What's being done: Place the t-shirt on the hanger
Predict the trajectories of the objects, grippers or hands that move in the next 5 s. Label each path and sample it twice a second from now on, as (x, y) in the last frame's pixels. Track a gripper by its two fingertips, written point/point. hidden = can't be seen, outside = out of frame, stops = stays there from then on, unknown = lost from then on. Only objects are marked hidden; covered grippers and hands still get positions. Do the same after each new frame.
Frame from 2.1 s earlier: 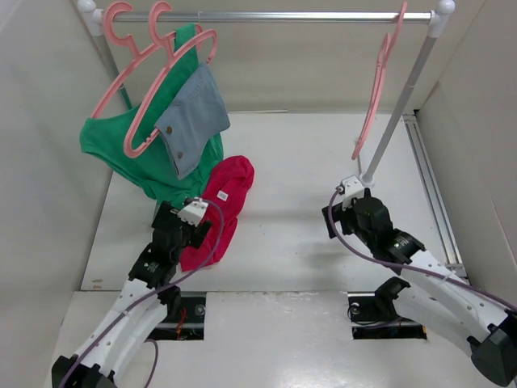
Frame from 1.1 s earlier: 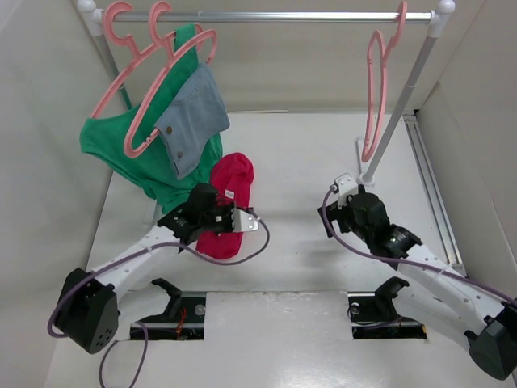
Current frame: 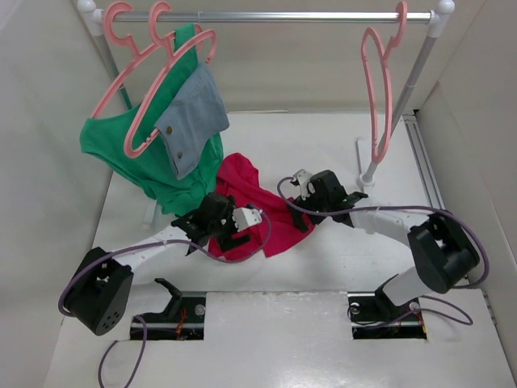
red t-shirt: (254, 213) (269, 198) (284, 193) (283, 208) (284, 216) stops
pink plastic hanger: (381, 81) (381, 81) (381, 81) (380, 80) (380, 80) (380, 81) (380, 82) (378, 78) (368, 68) (360, 67) (340, 124)
robot's left gripper: (227, 212)/(237, 238) (230, 227)/(230, 229) (251, 158)/(252, 161) (225, 241)/(219, 260) (237, 198)/(244, 216) (228, 179)/(250, 201) (232, 184)/(253, 204) (237, 187)/(256, 208) (236, 188)/(256, 210) (237, 188)/(256, 210) (246, 190)/(262, 211)
robot's right gripper: (295, 225)/(312, 210) (308, 210)/(308, 210) (343, 183)/(343, 183) (334, 231)/(356, 227) (328, 225)/(350, 217) (287, 224)/(301, 199) (365, 89)/(410, 63) (373, 77)/(399, 69) (383, 78)/(383, 78) (378, 80)/(378, 80) (349, 121)/(349, 121)

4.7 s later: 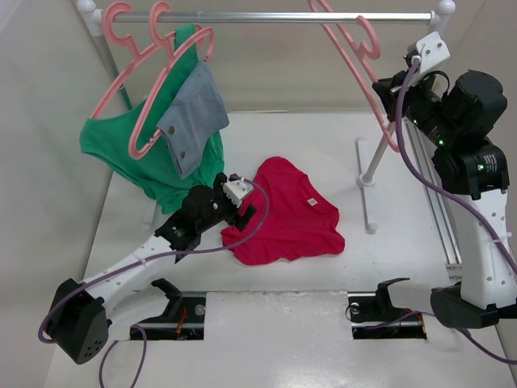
red t-shirt: (284, 218) (284, 218) (259, 231) (237, 243) (233, 248) (233, 248) (233, 246) (233, 243) (233, 240) stops
pink plastic hanger: (357, 67) (330, 156) (336, 162) (342, 167) (342, 168) (344, 171) (345, 174) (337, 203) (325, 227) (318, 228) (308, 221)
robot's left gripper: (237, 188)/(256, 209) (258, 185)/(273, 208) (260, 216)/(261, 231) (223, 236)/(217, 250) (261, 187)/(269, 201) (254, 200)/(260, 209) (256, 195)/(258, 200) (251, 192)/(252, 194) (254, 186)/(255, 187) (255, 185)/(256, 186) (260, 180)/(262, 181)
robot's right gripper: (377, 81)/(377, 81) (342, 157)/(342, 157) (353, 169)/(353, 169) (354, 170)/(354, 170) (356, 172)/(356, 172) (357, 175)/(357, 175) (357, 178)/(357, 178) (349, 195)/(349, 195) (337, 233)/(337, 233) (331, 230)/(331, 230) (324, 227)/(324, 227)

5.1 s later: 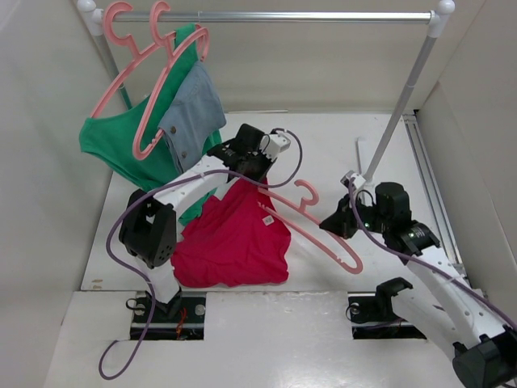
red t-shirt: (234, 236) (248, 219) (259, 210) (264, 205) (263, 211) (261, 218) (260, 222) stops
pink plastic hanger: (306, 219) (306, 194) (305, 186) (302, 190) (299, 196) (300, 201) (299, 199) (288, 216) (285, 218) (281, 218) (280, 218)
robot's left gripper: (264, 178)/(266, 179) (278, 153)/(280, 155) (285, 178)/(286, 181) (265, 168)/(269, 198) (277, 166)/(273, 198) (277, 184)/(277, 188) (269, 192)/(268, 196) (260, 204)/(259, 208) (259, 205)/(258, 208) stops
robot's right gripper: (319, 224)/(319, 224) (318, 200)/(318, 200) (323, 183)/(323, 183) (321, 198)/(321, 198) (316, 202)/(316, 202) (314, 202)/(314, 202) (305, 209)/(315, 191) (304, 185)/(315, 164) (302, 221)/(314, 210) (298, 216)/(311, 207) (301, 212)/(313, 203)

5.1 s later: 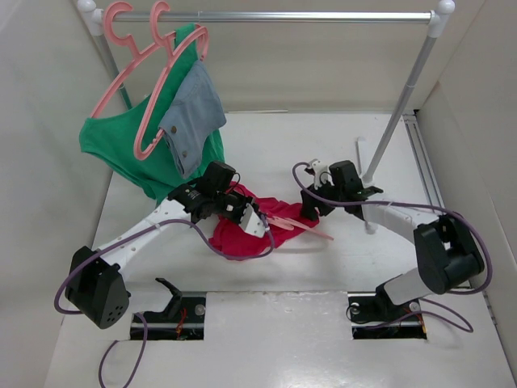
red t-shirt: (257, 222) (257, 222) (257, 222) (266, 221) (279, 217) (279, 216) (280, 219) (280, 221) (283, 227) (304, 219) (325, 196)
pink plastic hanger: (280, 218) (280, 217) (280, 217) (274, 202) (273, 190) (280, 195) (284, 205) (285, 208) (285, 210) (314, 190) (341, 157)
robot's left gripper: (256, 208)/(255, 211) (256, 206)/(255, 210) (256, 206)/(255, 210) (250, 195)/(249, 199) (246, 183)/(247, 187) (253, 190)/(253, 194) (267, 206)/(267, 210) (265, 207)/(264, 210) (259, 197)/(259, 201) (254, 169)/(256, 182) (245, 157)/(253, 182)
robot's right gripper: (300, 214)/(312, 205) (297, 220)/(308, 210) (295, 216)/(303, 210) (319, 210)/(319, 210) (342, 206)/(342, 206) (324, 198)/(324, 198) (309, 215)/(319, 197) (299, 217)/(307, 204) (294, 212)/(295, 212) (329, 199)/(329, 198) (343, 192)/(343, 191)

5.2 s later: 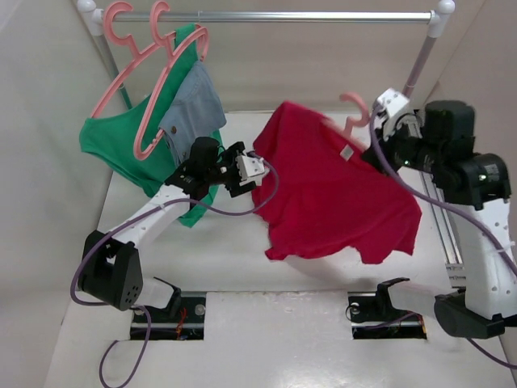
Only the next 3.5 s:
red t-shirt: (333, 188) (359, 134) (371, 105) (365, 108) (365, 115) (370, 116) (375, 115) (374, 115)
pink plastic hanger: (351, 145) (381, 89) (391, 58) (383, 59) (384, 68) (390, 69) stops
robot's left gripper: (247, 158)/(254, 183) (247, 158)/(254, 184) (244, 164)/(251, 189) (243, 165)/(251, 190) (242, 173)/(250, 198) (229, 193)/(243, 212) (214, 206)/(233, 220) (213, 203)/(233, 218)
robot's right gripper: (362, 154)/(363, 153) (403, 92)/(405, 91) (400, 74)/(401, 74) (383, 77)/(397, 73) (402, 103)/(447, 87) (328, 167)/(352, 144) (308, 215)/(329, 203) (305, 221)/(326, 211)

